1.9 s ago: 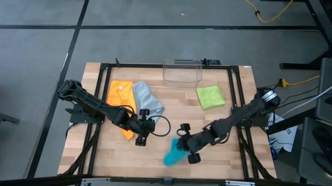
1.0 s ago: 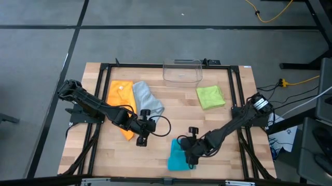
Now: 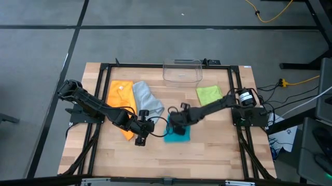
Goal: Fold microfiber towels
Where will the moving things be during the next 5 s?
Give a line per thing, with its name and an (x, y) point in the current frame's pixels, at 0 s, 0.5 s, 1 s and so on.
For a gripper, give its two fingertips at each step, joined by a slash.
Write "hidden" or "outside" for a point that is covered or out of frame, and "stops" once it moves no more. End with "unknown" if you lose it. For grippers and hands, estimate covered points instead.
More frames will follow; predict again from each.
teal microfiber towel: (177, 128) (177, 126) (177, 127) (177, 130) (177, 131) (177, 131) (177, 132) (176, 134) (176, 135) stops
robot's left gripper: (151, 129)/(151, 130) (151, 129)/(151, 130) (152, 127)/(152, 127) (152, 127)/(152, 127) (152, 127)/(152, 127) (152, 127)/(152, 127) (152, 127)/(152, 127) (152, 127)/(152, 127) (152, 127)/(152, 127) (155, 133)/(155, 133) (161, 135)/(161, 136)
robot's right gripper: (178, 118)/(178, 118) (177, 120)/(177, 120) (176, 137)/(176, 136) (176, 158)/(176, 157) (182, 134)/(182, 133) (180, 128)/(180, 128) (177, 134)/(177, 134) (173, 162)/(173, 161) (184, 174)/(184, 174) (193, 172)/(193, 171) (202, 158)/(202, 157)

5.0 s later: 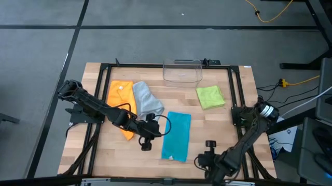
robot's left gripper: (161, 135)/(161, 136) (163, 127)/(162, 134) (164, 124)/(163, 132) (164, 124)/(163, 132) (164, 143)/(161, 150) (165, 156)/(161, 162) (167, 152)/(163, 158) (166, 153)/(162, 160) (166, 154)/(162, 160) (165, 154)/(163, 159) (165, 153)/(164, 156)
robot's right gripper: (202, 158)/(202, 157) (199, 159)/(199, 158) (196, 155)/(196, 154) (194, 158)/(194, 150) (190, 164)/(188, 156) (187, 163)/(185, 156) (187, 164)/(185, 157) (185, 164)/(183, 157) (185, 164)/(182, 158) (185, 163)/(183, 156) (183, 160)/(183, 157)

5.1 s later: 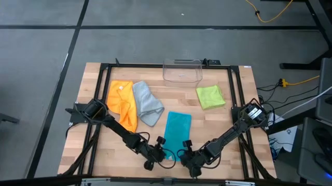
teal microfiber towel: (176, 136) (177, 135) (177, 133) (178, 129) (178, 125) (178, 122) stops
robot's left gripper: (165, 153)/(164, 155) (165, 154)/(165, 154) (166, 152)/(166, 152) (170, 146)/(170, 146) (173, 133)/(173, 133) (174, 120)/(174, 120) (174, 117)/(174, 117) (173, 114)/(173, 117) (172, 108)/(173, 112) (170, 120)/(170, 124) (163, 120)/(163, 124)
robot's right gripper: (182, 160)/(182, 158) (182, 159)/(182, 158) (183, 153)/(183, 153) (183, 145)/(183, 145) (186, 134)/(186, 134) (187, 121)/(187, 121) (188, 117)/(189, 116) (187, 118)/(189, 115) (187, 116)/(190, 112) (190, 125)/(192, 120) (191, 130)/(194, 125)

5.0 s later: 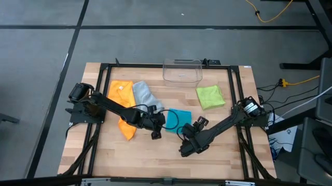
green microfiber towel: (211, 97) (211, 97) (211, 97) (211, 97) (211, 97) (208, 98) (205, 100) (204, 108) (205, 115) (205, 117) (205, 119)
robot's right gripper: (191, 130)/(194, 125) (195, 136)/(198, 130) (200, 123)/(205, 120) (213, 106)/(219, 104) (202, 106)/(206, 104) (208, 102)/(212, 101) (200, 109)/(204, 108) (203, 116)/(207, 115) (202, 124)/(206, 124) (204, 122)/(208, 121) (216, 116)/(221, 115)

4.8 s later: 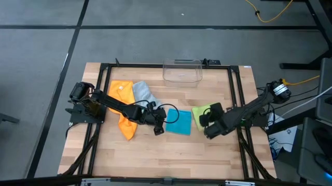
teal microfiber towel: (178, 122) (178, 122) (178, 122) (178, 122) (178, 122) (178, 122) (178, 122) (178, 122) (178, 122) (180, 120) (185, 117)
green microfiber towel: (205, 117) (204, 121) (203, 124) stops
robot's left gripper: (163, 116)/(164, 119) (163, 116)/(164, 119) (163, 116)/(164, 119) (163, 116)/(164, 119) (163, 121)/(164, 124) (167, 127)/(167, 131) (170, 129)/(168, 136) (170, 127)/(169, 134) (169, 127)/(168, 131) (169, 128)/(169, 128) (172, 127)/(172, 127)
robot's right gripper: (209, 112)/(214, 111) (212, 124)/(216, 123) (208, 132)/(212, 131) (196, 129)/(199, 127) (184, 134)/(185, 129) (181, 134)/(182, 128) (181, 137)/(182, 128) (182, 137)/(183, 129) (182, 133)/(183, 129) (181, 131)/(181, 131) (184, 122)/(184, 121)

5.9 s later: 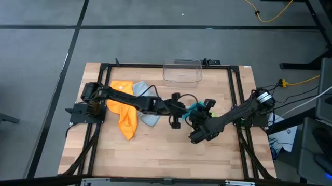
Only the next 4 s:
teal microfiber towel: (195, 111) (200, 108) (203, 107) (203, 110) (202, 114) (202, 118) (203, 122) (202, 128) (201, 131)
robot's left gripper: (188, 112)/(188, 112) (196, 108)/(196, 108) (197, 104)/(197, 104) (200, 105)/(200, 105) (198, 111)/(198, 111) (198, 121)/(198, 121) (197, 128)/(197, 128) (195, 134)/(194, 138) (188, 134)/(188, 139)
robot's right gripper: (199, 104)/(199, 104) (203, 101)/(203, 101) (212, 100)/(212, 100) (214, 100)/(214, 100) (213, 107)/(213, 106) (211, 118)/(212, 118) (211, 128)/(211, 127) (211, 139)/(212, 135) (210, 146)/(211, 142)

